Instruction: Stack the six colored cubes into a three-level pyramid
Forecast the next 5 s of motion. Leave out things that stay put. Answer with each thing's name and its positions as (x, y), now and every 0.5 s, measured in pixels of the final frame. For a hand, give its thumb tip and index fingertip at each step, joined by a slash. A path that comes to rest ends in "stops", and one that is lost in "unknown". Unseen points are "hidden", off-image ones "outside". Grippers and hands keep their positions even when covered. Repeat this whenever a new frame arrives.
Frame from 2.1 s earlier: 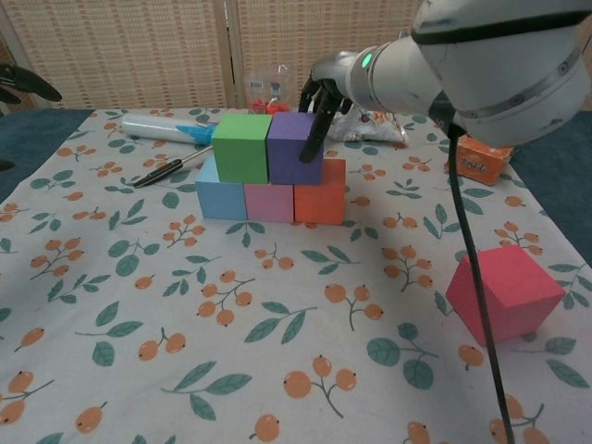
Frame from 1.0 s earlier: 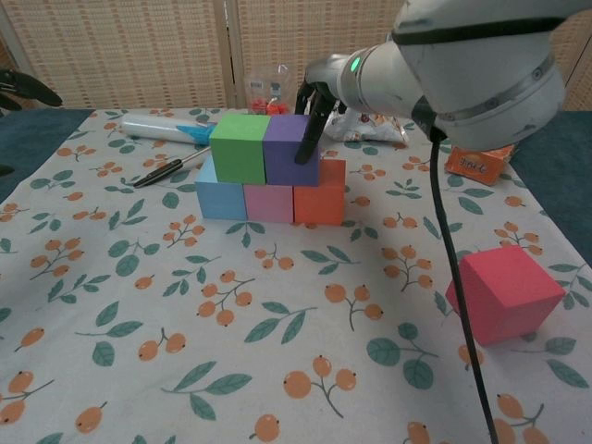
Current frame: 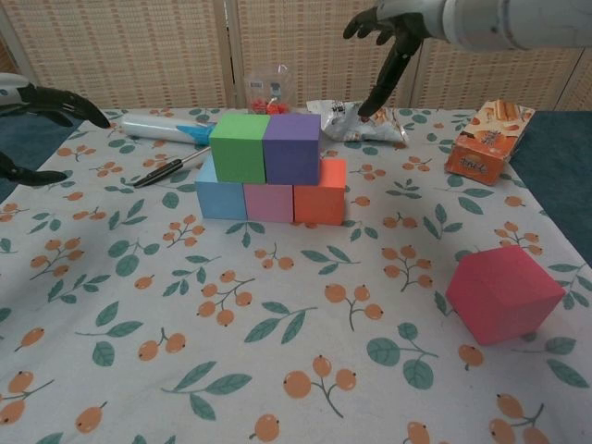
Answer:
left robot hand: (65, 177)/(107, 126) (135, 201)/(174, 150) (170, 205)/(205, 152) (179, 206)/(213, 152) (152, 206)/(187, 152) (140, 231)/(177, 179) (153, 243)/(191, 191) (160, 247)/(198, 196) (168, 250)/(204, 200) (169, 249)/(206, 200) (163, 250)/(200, 200)
right robot hand: (363, 115)/(346, 37) (487, 99)/(463, 7) (540, 98)/(514, 2) (551, 98)/(526, 2) (532, 141)/(494, 54) (440, 210)/(398, 135) (402, 234)/(361, 163) (391, 243)/(351, 174) (381, 246)/(343, 177) stops

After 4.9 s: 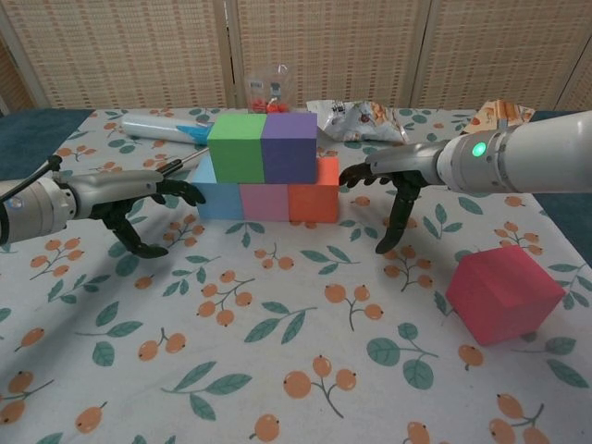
red cube: (504, 294) (504, 294) (504, 294) (504, 294) (496, 278) (453, 200) (354, 107) (274, 71) (258, 82) (257, 91) (257, 95)
left robot hand: (166, 252)/(204, 202) (148, 244)/(187, 192) (67, 177)/(101, 117) outside outside outside outside outside outside outside outside
right robot hand: (378, 252)/(339, 182) (401, 241)/(357, 171) (531, 214)/(460, 119) (587, 286)/(511, 188) (557, 304)/(477, 221) (498, 219)/(449, 151) (384, 115)/(361, 66) (293, 72)/(282, 32) (275, 82)/(262, 45) (272, 91)/(262, 55) (270, 96)/(263, 59)

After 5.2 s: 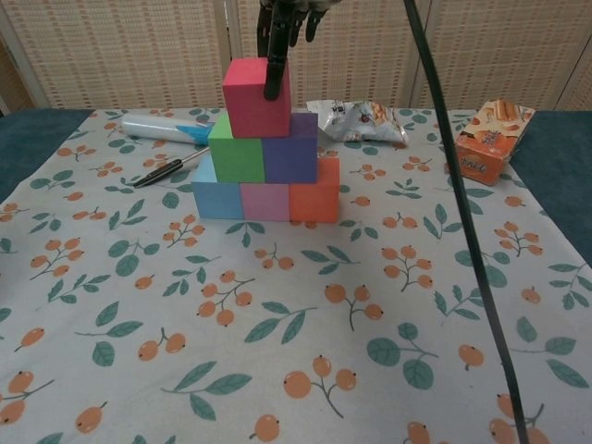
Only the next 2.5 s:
right robot hand: (270, 98)/(263, 61) (268, 97)/(265, 61) (269, 99)/(263, 62) (266, 103)/(259, 61) (267, 100)/(253, 42) (344, 55)/(329, 12)

